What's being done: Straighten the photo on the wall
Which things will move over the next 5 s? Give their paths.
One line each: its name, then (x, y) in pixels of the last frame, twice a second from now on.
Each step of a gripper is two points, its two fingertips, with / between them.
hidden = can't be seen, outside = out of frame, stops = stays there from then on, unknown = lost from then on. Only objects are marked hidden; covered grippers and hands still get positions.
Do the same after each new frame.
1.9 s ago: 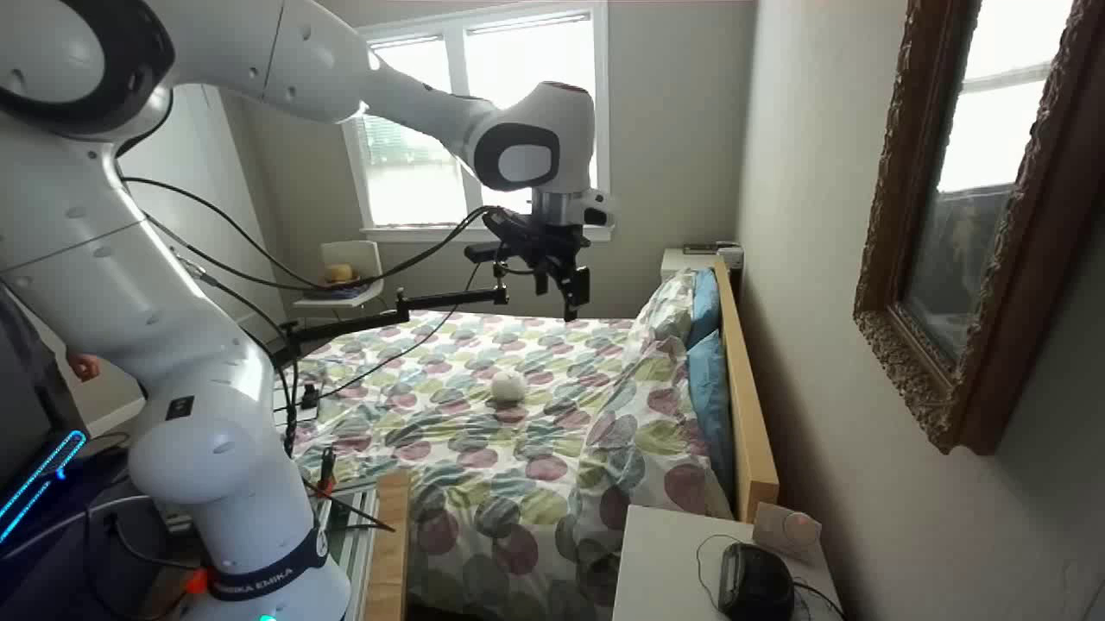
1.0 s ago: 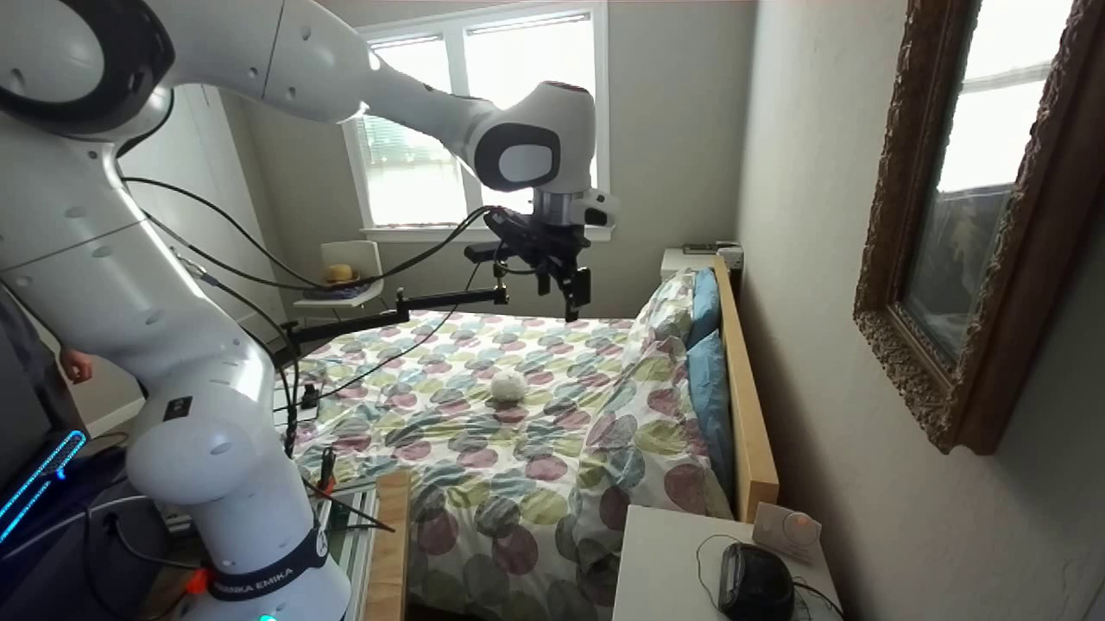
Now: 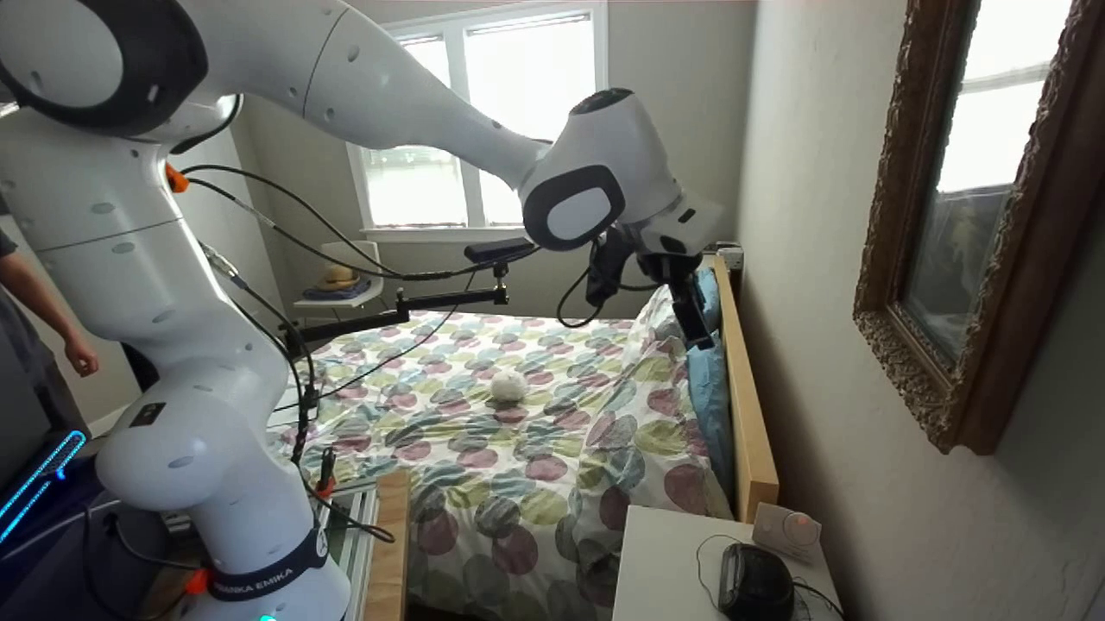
gripper: (706, 346)/(699, 306) (819, 349)/(810, 295) (980, 379)/(967, 300) (820, 305)/(839, 250) (758, 321)/(781, 276) (752, 325)/(772, 285) (784, 308)/(782, 269) (841, 311)/(822, 275) (881, 301)/(852, 271) (924, 316)/(891, 282) (963, 333)/(927, 294)

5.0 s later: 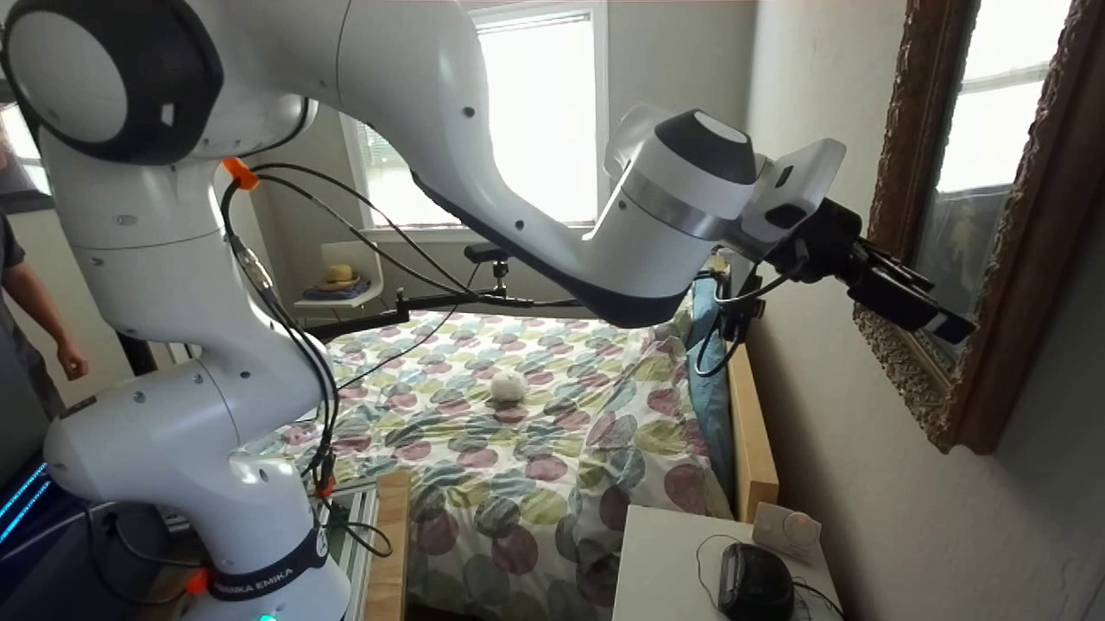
gripper: (963, 333)/(927, 294) (989, 340)/(958, 306) (999, 346)/(974, 313) (998, 335)/(983, 315) (1002, 333)/(989, 316) (1007, 333)/(993, 315) (1015, 332)/(1001, 315) (1017, 338)/(1000, 315) (1012, 334)/(999, 316) (1000, 333)/(988, 316) (991, 346)/(976, 322)

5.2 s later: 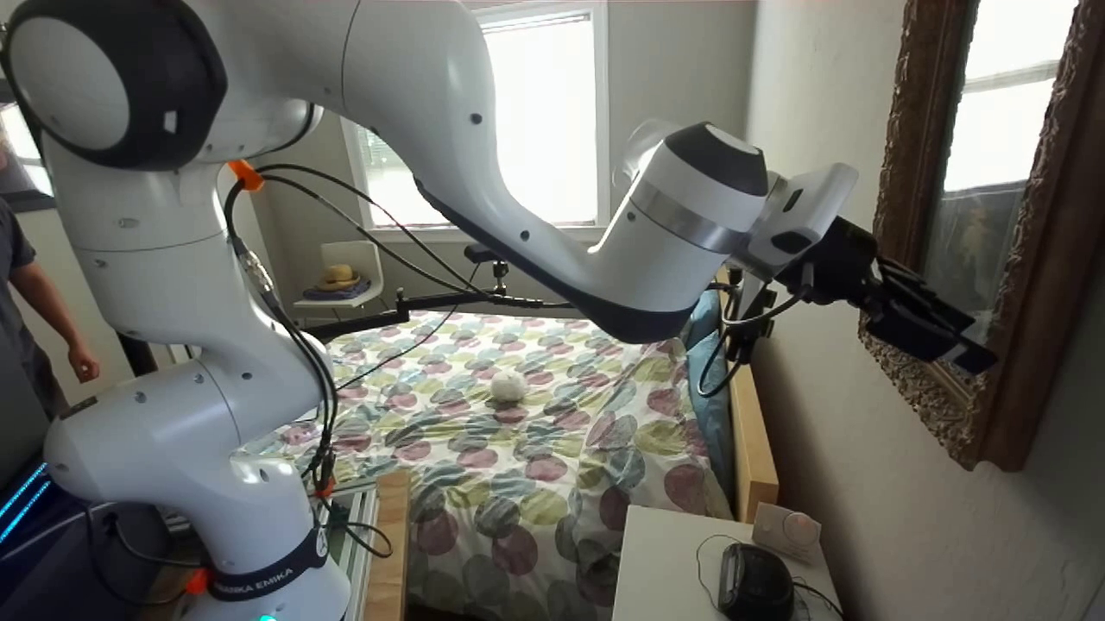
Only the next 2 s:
gripper: (987, 364)/(966, 328) (942, 367)/(915, 317) (861, 338)/(844, 290) (821, 333)/(809, 286) (763, 348)/(749, 303)

